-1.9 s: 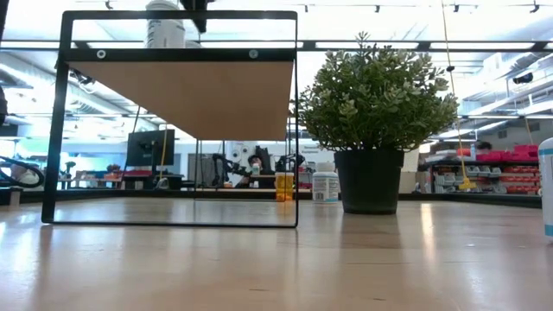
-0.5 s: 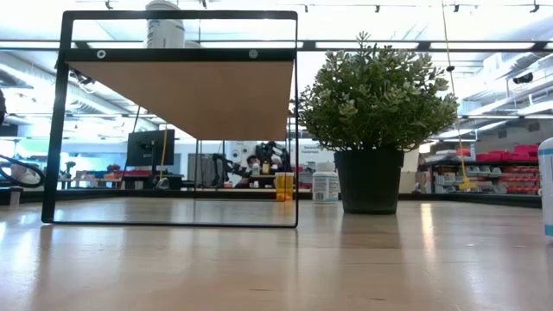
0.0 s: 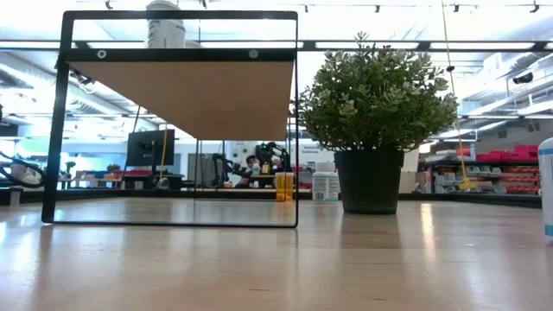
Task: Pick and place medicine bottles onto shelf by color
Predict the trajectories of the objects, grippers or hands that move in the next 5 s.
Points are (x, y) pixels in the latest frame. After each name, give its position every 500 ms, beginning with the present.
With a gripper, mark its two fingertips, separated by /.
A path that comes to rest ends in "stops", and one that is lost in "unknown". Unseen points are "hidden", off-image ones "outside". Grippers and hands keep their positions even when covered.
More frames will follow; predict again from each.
robot's left gripper: outside outside outside outside outside outside outside outside outside outside (245, 22)/(222, 8)

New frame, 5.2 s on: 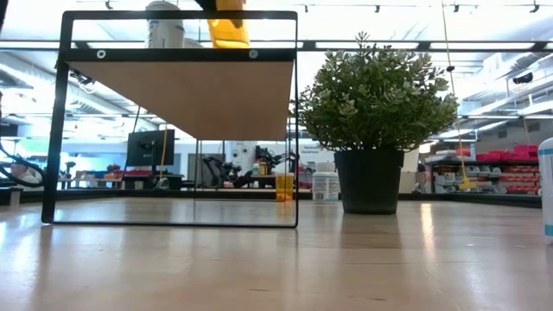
large amber pill bottle: (227, 20) (232, 28) (232, 26) (231, 24) (232, 26) (235, 32) stops
robot's left gripper: (244, 32)/(221, 19) (248, 39)/(227, 27) (250, 37)/(228, 23) (248, 35)/(225, 19) (250, 35)/(225, 17) (267, 9)/outside outside outside outside outside outside
robot's right gripper: outside outside outside outside outside outside outside (358, 13)/(373, 27) (350, 91)/(364, 95) (355, 136)/(370, 137) (374, 153)/(388, 154)

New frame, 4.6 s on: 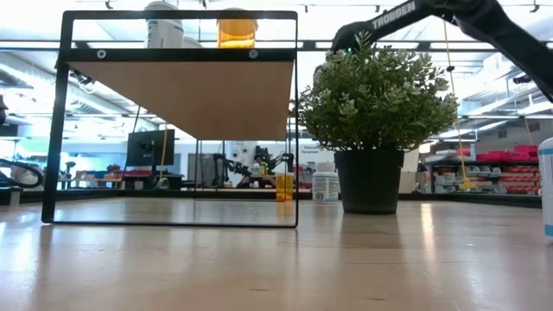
robot's right gripper: (356, 141)/(371, 143) (381, 158)/(395, 159) (369, 171)/(385, 171) (370, 176)/(387, 175) (364, 176)/(380, 174) (378, 174)/(385, 174) (389, 186)/(392, 186) (377, 188)/(379, 186) (378, 188)/(379, 185) (355, 172)/(372, 171) (357, 172)/(376, 172)

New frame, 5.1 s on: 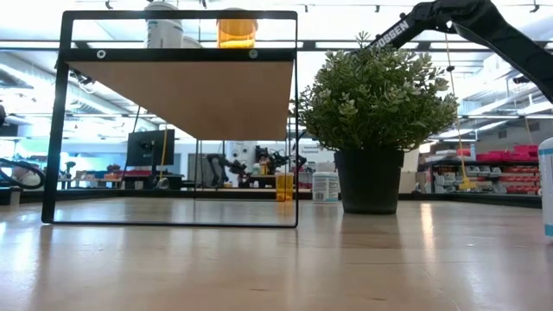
robot's right gripper: (357, 172)/(376, 172) (371, 172)/(374, 171) (371, 173)/(368, 174) (373, 184)/(368, 185) (365, 186)/(361, 186) (374, 193)/(371, 193) (378, 192)/(376, 192) (388, 167)/(392, 167) (357, 146)/(371, 151) (369, 148)/(384, 154) (349, 100)/(362, 110)

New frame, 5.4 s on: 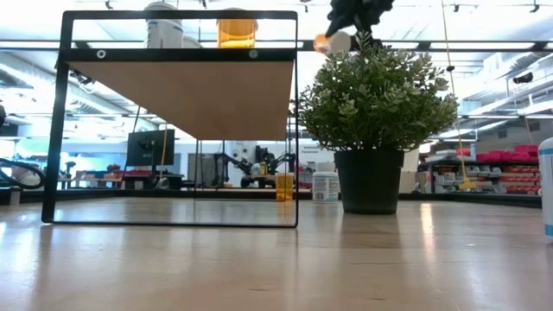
amber pill bottle with white cap: (332, 43) (318, 13) hidden hidden hidden hidden hidden hidden hidden hidden hidden
robot's right gripper: (326, 36)/(334, 53) (316, 10)/(322, 33) outside outside outside outside outside outside outside outside outside

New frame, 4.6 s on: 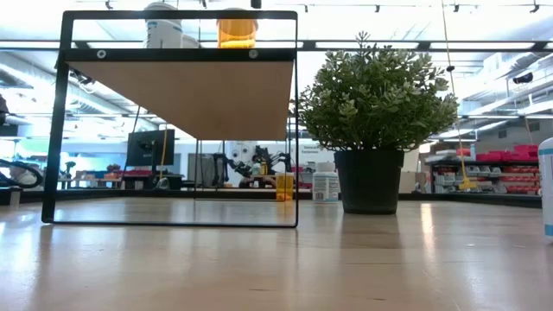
amber pill bottle with white cap: hidden hidden hidden hidden hidden hidden hidden hidden hidden (287, 3) (270, 8)
robot's right gripper: outside outside outside outside outside outside outside outside outside outside/(297, 17) outside/(279, 15)

